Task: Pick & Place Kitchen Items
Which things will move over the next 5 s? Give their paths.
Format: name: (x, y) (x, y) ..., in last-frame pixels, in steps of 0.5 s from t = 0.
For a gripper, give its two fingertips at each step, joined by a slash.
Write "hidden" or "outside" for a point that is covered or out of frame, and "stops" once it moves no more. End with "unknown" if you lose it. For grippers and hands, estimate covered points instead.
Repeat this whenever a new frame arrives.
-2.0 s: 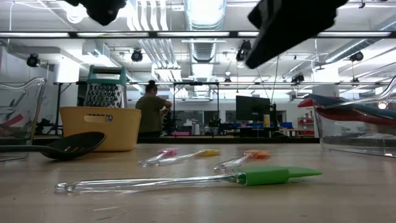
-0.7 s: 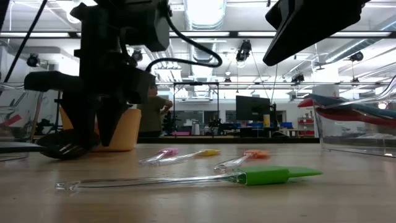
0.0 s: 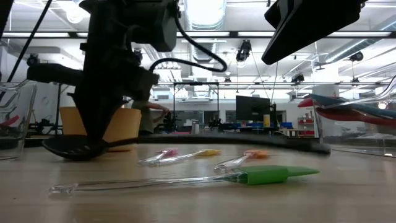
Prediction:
black slotted spoon: (173, 144) (210, 152) (229, 131) (233, 115) (237, 100) (241, 110) (245, 98) (250, 95) (254, 105) (241, 88) (251, 46)
robot's left gripper: (99, 137)/(98, 137) (110, 124)/(110, 124) (121, 114)/(120, 114) (124, 113)/(124, 113) (138, 100)/(138, 100) (134, 99)/(134, 99) (136, 97)/(136, 97) (148, 84)/(148, 84) (153, 82)/(152, 83) (162, 72)/(157, 73) outside
robot's right gripper: (264, 65)/(264, 65) (264, 65)/(264, 65) (241, 56)/(241, 58) (249, 95)/(249, 109) (258, 104)/(257, 123) (249, 108)/(250, 121) (226, 83)/(229, 106) (230, 93)/(233, 112) (237, 110)/(237, 111) (233, 100)/(233, 101) (245, 54)/(245, 55)

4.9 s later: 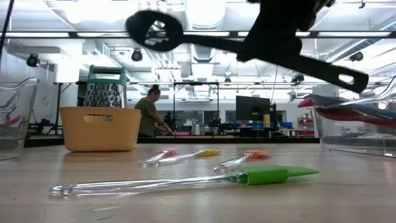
black slotted spoon: (241, 49) (292, 35) (326, 58) (338, 90) (340, 98) stops
robot's left gripper: outside outside outside outside outside outside outside outside (73, 4)/(70, 2) outside outside
robot's right gripper: (238, 62)/(238, 63) (288, 30)/(288, 30) (327, 62)/(327, 62) (358, 105)/(358, 105) (362, 107)/(366, 107) (327, 51)/(334, 58) outside (299, 3)/(299, 4) outside outside (361, 7)/(361, 7)

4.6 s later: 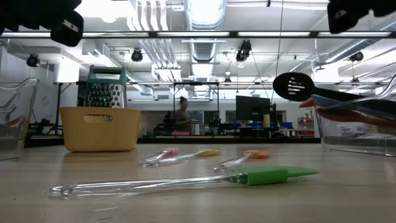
green spatula with clear handle: (194, 180) (194, 180) (194, 180) (194, 179) (196, 176) (196, 172) (195, 170) (209, 167) (205, 172) (202, 171) (198, 170)
robot's left gripper: outside outside outside (212, 40)/(211, 26) (254, 121)/(268, 121) (242, 167)/(258, 178) (243, 172)/(250, 176) (252, 150)/(253, 150) (248, 147)/(249, 147) (249, 131)/(259, 131) (241, 157)/(253, 164)
robot's right gripper: outside (362, 8)/(362, 8) (353, 26)/(353, 26) (353, 30)/(353, 30) stops

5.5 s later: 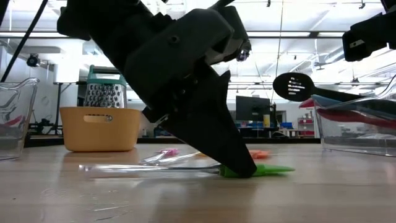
green spatula with clear handle: (194, 170) (196, 171) (198, 171) (198, 171) (198, 171) (200, 169) (209, 165) (188, 121) (90, 15) hidden hidden
robot's left gripper: (229, 173)/(236, 181) (244, 171)/(244, 171) (214, 110)/(215, 109) (232, 93)/(237, 86) (264, 129)/(276, 128) (263, 165)/(275, 174) (259, 175)/(261, 177) (252, 115)/(252, 115) outside outside outside

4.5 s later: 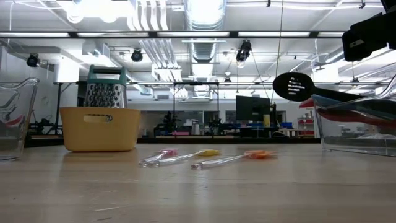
green spatula with clear handle: hidden hidden hidden hidden (7, 116) (7, 132) (6, 149) stops
robot's left gripper: outside outside outside outside outside (38, 54)/(40, 48) (142, 3)/outside (178, 74)/(187, 70) (172, 118)/(186, 118) (163, 130)/(177, 132) (163, 143)/(178, 145)

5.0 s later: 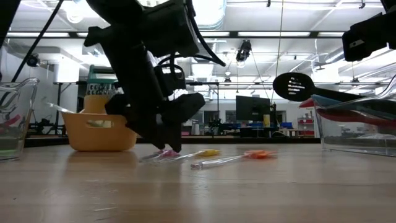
yellow spatula with clear handle: (186, 157) (186, 157) (186, 157) (185, 156) (182, 151) (177, 147) (176, 148) (177, 149) (177, 149) (175, 149) (172, 147)
robot's left gripper: (163, 143)/(178, 145) (168, 136)/(182, 137) (188, 125)/(203, 122) (205, 131)/(219, 130) (204, 147)/(218, 150) (212, 150)/(214, 150) (221, 137)/(221, 137) (222, 134)/(226, 135) (209, 144)/(217, 149) (207, 159)/(212, 161) (205, 163)/(205, 164)

